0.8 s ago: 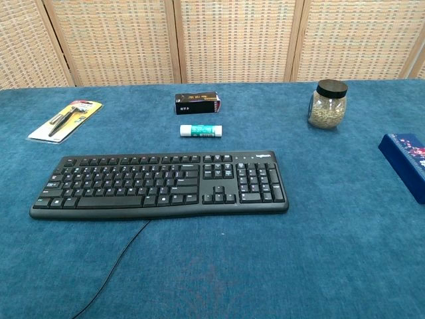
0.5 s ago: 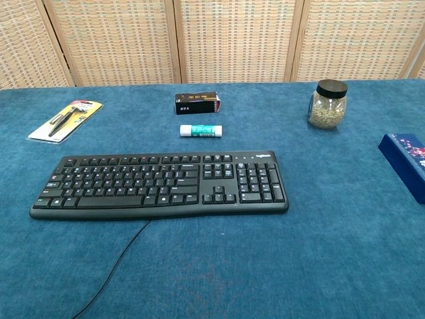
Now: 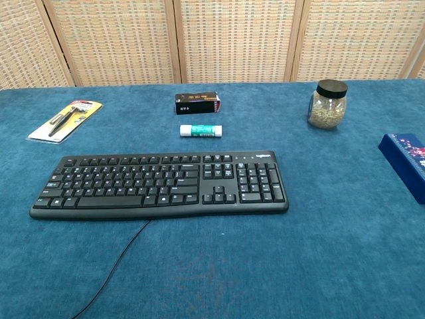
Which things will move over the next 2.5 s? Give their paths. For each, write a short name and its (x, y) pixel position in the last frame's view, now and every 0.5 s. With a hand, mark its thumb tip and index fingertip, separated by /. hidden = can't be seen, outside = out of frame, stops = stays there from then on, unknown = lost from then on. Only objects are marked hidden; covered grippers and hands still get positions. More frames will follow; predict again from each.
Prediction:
left robot hand: outside outside (3, 196)/(41, 178) (10, 203)/(52, 184) (5, 188)/(45, 169) outside

